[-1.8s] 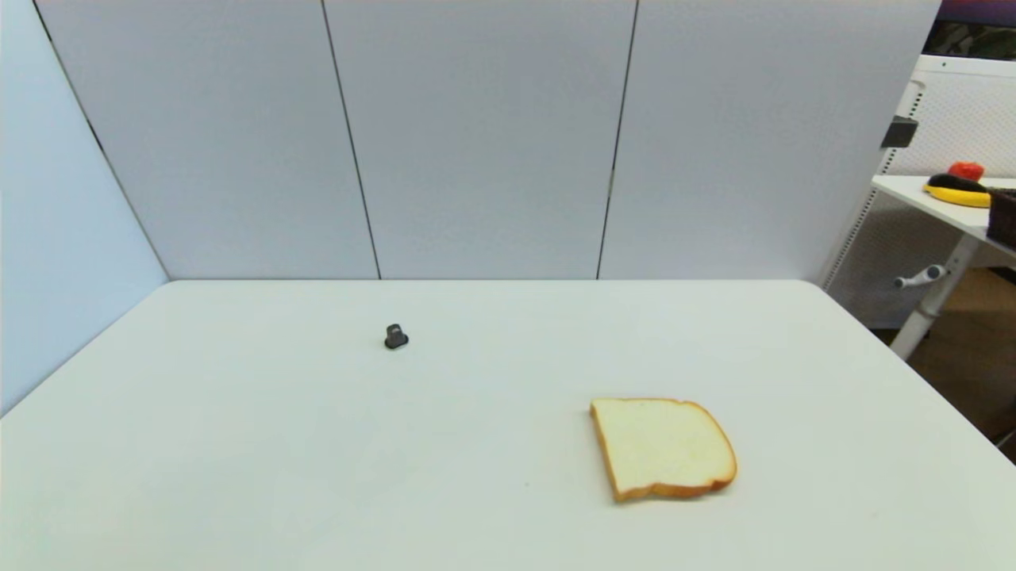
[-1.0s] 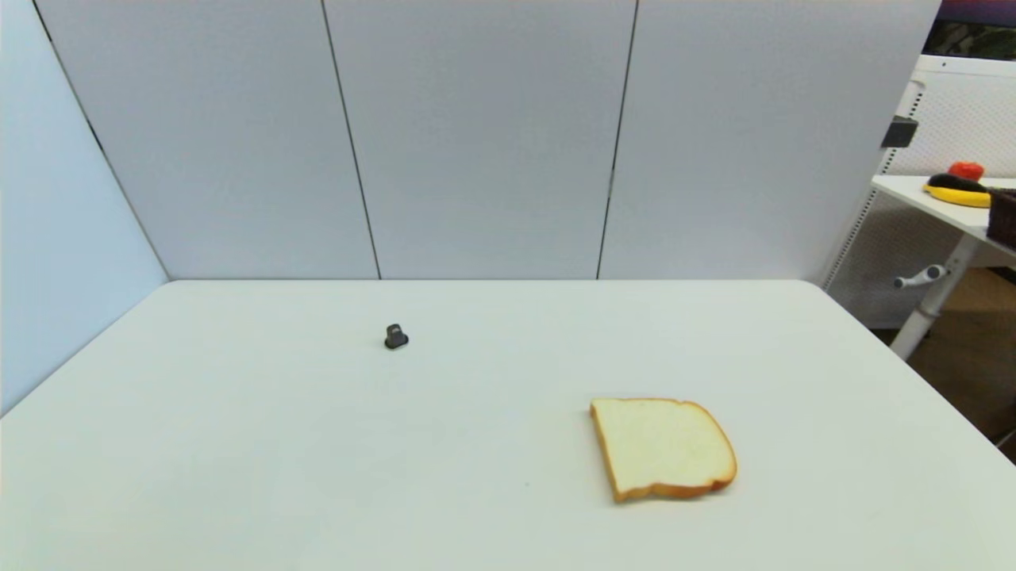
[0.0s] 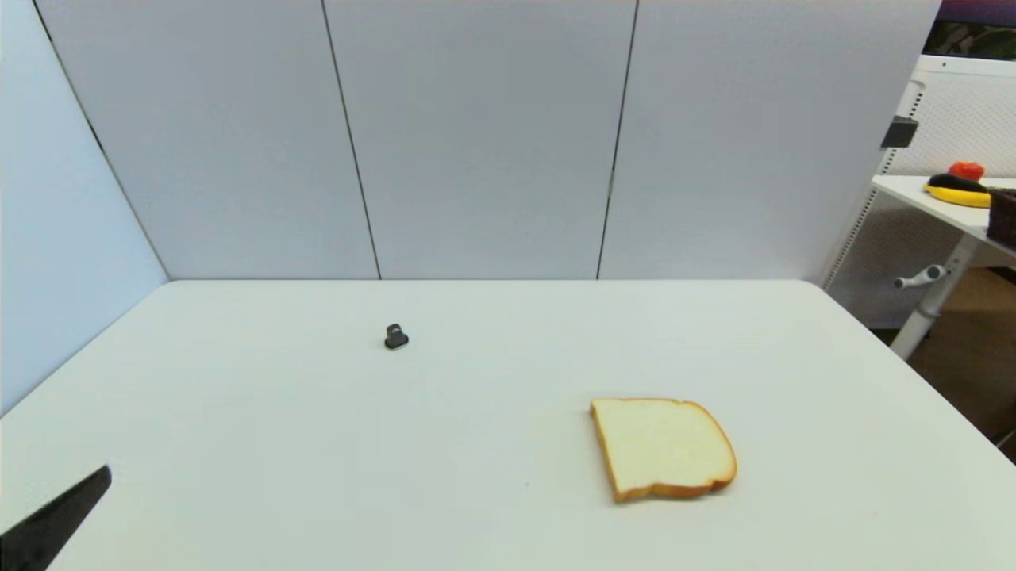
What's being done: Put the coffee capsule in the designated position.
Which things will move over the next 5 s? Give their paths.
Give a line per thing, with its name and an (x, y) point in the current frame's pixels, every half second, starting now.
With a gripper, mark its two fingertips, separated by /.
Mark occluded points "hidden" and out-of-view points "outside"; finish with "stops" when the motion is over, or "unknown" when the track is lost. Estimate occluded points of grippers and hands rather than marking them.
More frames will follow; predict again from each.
robot's left gripper: outside/(112, 462) (203, 280)/(288, 305) (319, 283)/(382, 305) (341, 310)/(399, 332) (349, 314)/(406, 336) (356, 319)/(412, 341) (362, 321)/(419, 340) stops

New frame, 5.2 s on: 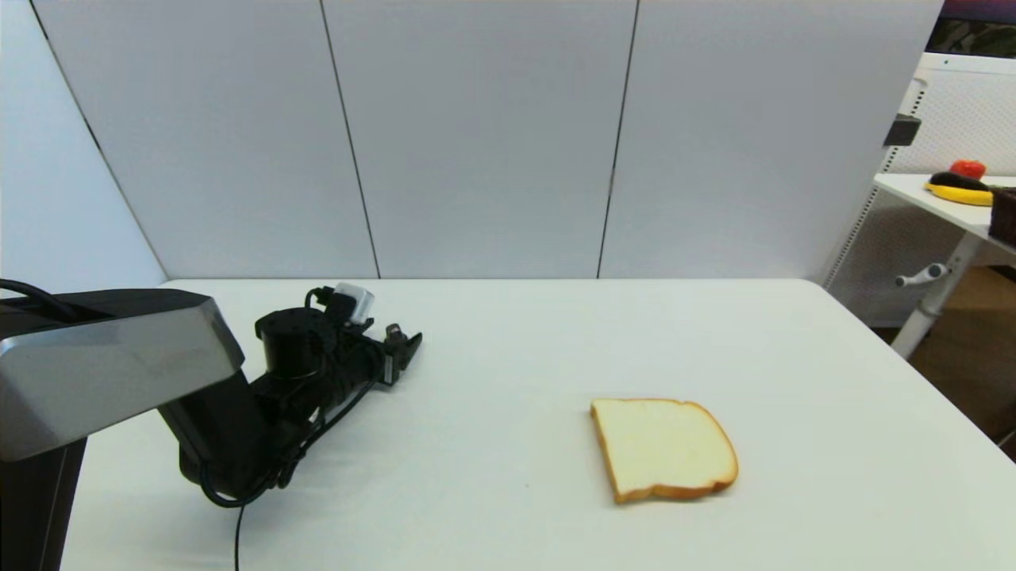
dark coffee capsule: (395, 336) (394, 335) (394, 311) (495, 299) (613, 288) (654, 334) (653, 345) (644, 351) (633, 357) stops
robot's left gripper: (372, 323)/(417, 336) (390, 328)/(400, 331) (389, 307)/(400, 310) (473, 239)/(484, 243) (606, 265)/(617, 271) (646, 324)/(657, 331) (645, 333)/(655, 340) (642, 336)/(653, 343) (623, 332)/(654, 353) (594, 291)/(645, 322) (442, 251)/(520, 286)

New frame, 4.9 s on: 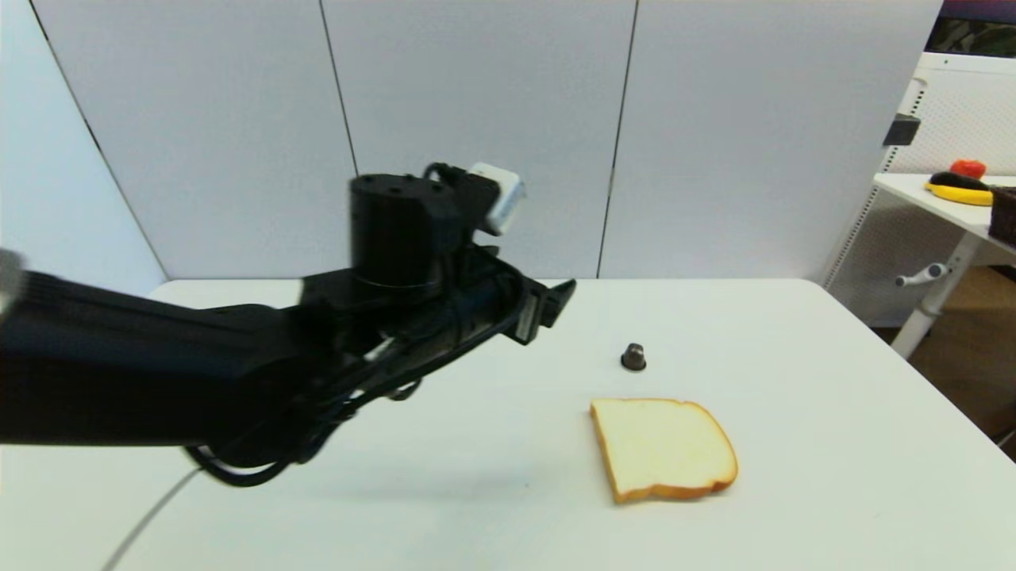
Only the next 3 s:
robot's left gripper: (492, 252)/(563, 285) (257, 307)/(351, 358) outside/(94, 426) outside/(54, 554) outside stops

